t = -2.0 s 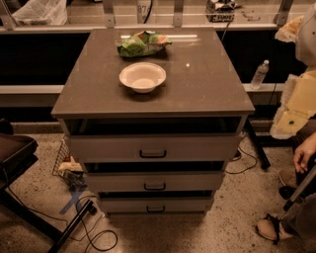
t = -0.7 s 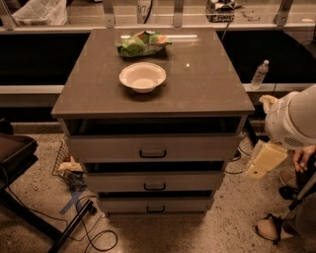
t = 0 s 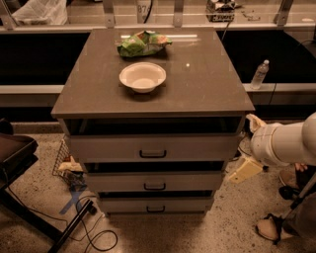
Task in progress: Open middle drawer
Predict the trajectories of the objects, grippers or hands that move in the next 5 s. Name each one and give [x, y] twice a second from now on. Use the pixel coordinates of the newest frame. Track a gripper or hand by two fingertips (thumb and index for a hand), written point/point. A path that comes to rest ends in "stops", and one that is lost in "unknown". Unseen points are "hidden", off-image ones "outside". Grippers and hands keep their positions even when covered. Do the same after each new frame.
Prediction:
robot gripper: [247, 116]/[230, 180] [249, 111]/[227, 174] [241, 125]/[223, 187] [228, 144]/[214, 205] [213, 160]/[201, 219] [204, 164]/[196, 222] [196, 163]/[190, 220] [193, 164]/[188, 219] [194, 165]/[191, 217] [193, 164]/[190, 213] [190, 165]/[186, 206]
human hand: [305, 168]/[299, 171] [304, 165]/[299, 168] [305, 155]/[300, 158] [306, 151]/[300, 154] [306, 167]/[298, 168] [304, 174]/[298, 176] [302, 174]/[298, 174] [306, 155]/[300, 156] [310, 151]/[301, 150] [309, 156]/[301, 155] outside

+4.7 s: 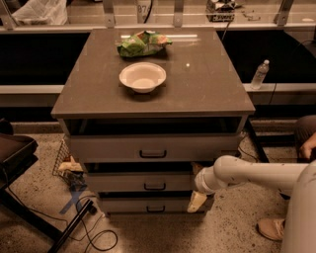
robot gripper: [193, 163]/[190, 211] [189, 166]/[185, 203] [187, 168]/[184, 194] [187, 168]/[185, 187] [187, 169]/[185, 187] [187, 169]/[185, 187] [187, 169]/[185, 188] [187, 169]/[185, 188] [187, 169]/[184, 191] [187, 168]/[185, 199] [189, 166]/[187, 212]
human hand: [308, 157]/[301, 156] outside outside outside outside [307, 150]/[300, 150] [305, 148]/[300, 149] stops

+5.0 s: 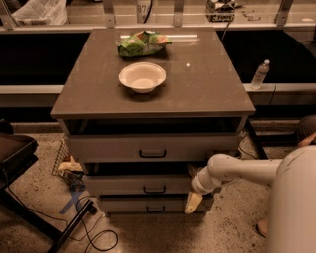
gray drawer with black handle: [154, 181] [154, 185] [154, 188] [154, 191] [153, 193] [154, 196] stops
robot gripper: [189, 166]/[187, 212] [190, 176]/[189, 209] [191, 186]/[190, 206] [192, 194]/[192, 205] [193, 200]/[193, 210] [194, 205]/[194, 215] [195, 210]/[196, 221] [197, 200]/[197, 234] [197, 191]/[198, 237] [197, 186]/[198, 224] [197, 180]/[198, 192]

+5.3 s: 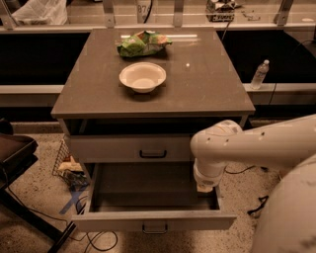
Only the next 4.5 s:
gray drawer with black handle: [154, 198] [154, 198] [154, 198] [154, 198] [154, 198] [154, 200] [154, 205] [154, 210] stops
robot gripper: [199, 179]/[202, 191] [208, 189]/[210, 198] [215, 194]/[216, 202] [207, 196]/[208, 204] [198, 199]/[199, 205] [193, 204]/[194, 210] [193, 215]/[195, 222] [193, 217]/[195, 224] [193, 215]/[195, 226] [193, 214]/[195, 228]

